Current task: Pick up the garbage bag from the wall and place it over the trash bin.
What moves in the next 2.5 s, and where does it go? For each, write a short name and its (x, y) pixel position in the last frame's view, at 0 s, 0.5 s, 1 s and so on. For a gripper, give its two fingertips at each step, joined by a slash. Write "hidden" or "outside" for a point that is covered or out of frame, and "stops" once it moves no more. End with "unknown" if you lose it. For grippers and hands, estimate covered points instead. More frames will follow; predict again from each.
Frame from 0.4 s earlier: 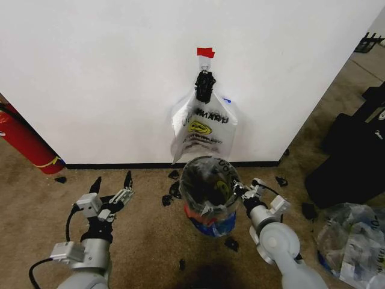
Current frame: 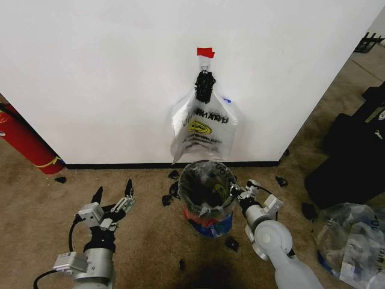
robot's left gripper: (102, 187)/(129, 180) (106, 188)/(132, 181) (105, 188)/(131, 181) (113, 185)/(142, 181) (109, 177)/(139, 175) (111, 178)/(141, 176)
robot's right gripper: (230, 180)/(230, 180) (231, 183)/(224, 179) (247, 180)/(230, 176) (300, 188)/(269, 185) (320, 189)/(283, 186) (321, 189)/(283, 185)

